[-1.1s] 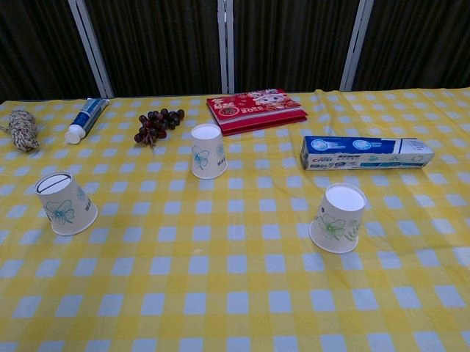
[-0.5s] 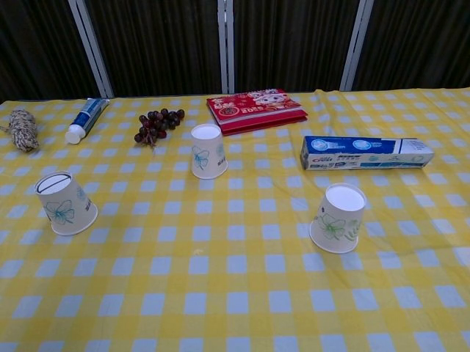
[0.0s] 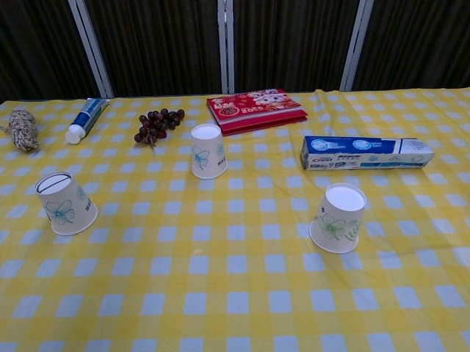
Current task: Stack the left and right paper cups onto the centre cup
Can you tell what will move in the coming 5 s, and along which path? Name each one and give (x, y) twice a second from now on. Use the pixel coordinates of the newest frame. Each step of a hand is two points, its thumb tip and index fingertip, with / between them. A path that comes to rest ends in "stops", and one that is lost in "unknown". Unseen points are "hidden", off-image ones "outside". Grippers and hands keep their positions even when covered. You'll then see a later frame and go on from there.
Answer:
paper cup with blue flowers: (67, 204) (67, 204) (67, 204) (73, 189) (83, 161) (148, 120) (202, 111) (205, 128) (207, 144) stops
left robot hand: outside (0, 202)/(24, 153) (23, 213)/(64, 164) (50, 186)/(75, 158) (61, 158)/(82, 129) (128, 117)/(145, 87) (186, 109)/(199, 78) (191, 120)/(205, 90) (172, 121)/(193, 76) outside outside

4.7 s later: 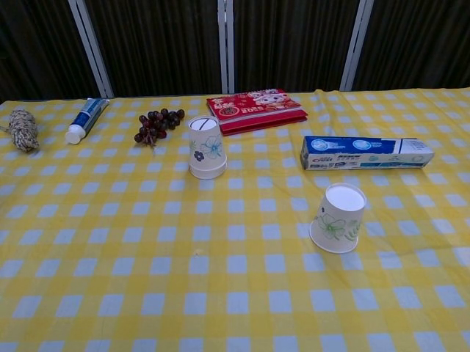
paper cup with green flowers: (338, 219) (338, 219) (338, 219) (338, 219) (331, 209) (290, 133) (248, 99) (219, 96) (207, 105) (204, 108) (204, 126)
right robot hand: outside (452, 197)/(414, 133) (393, 227)/(362, 169) (363, 224)/(339, 182) (346, 210)/(326, 176) (303, 131)/(287, 96) (258, 96)/(252, 63) (227, 93)/(224, 62) (214, 102)/(210, 72) (209, 108)/(205, 77) (213, 110)/(208, 66)

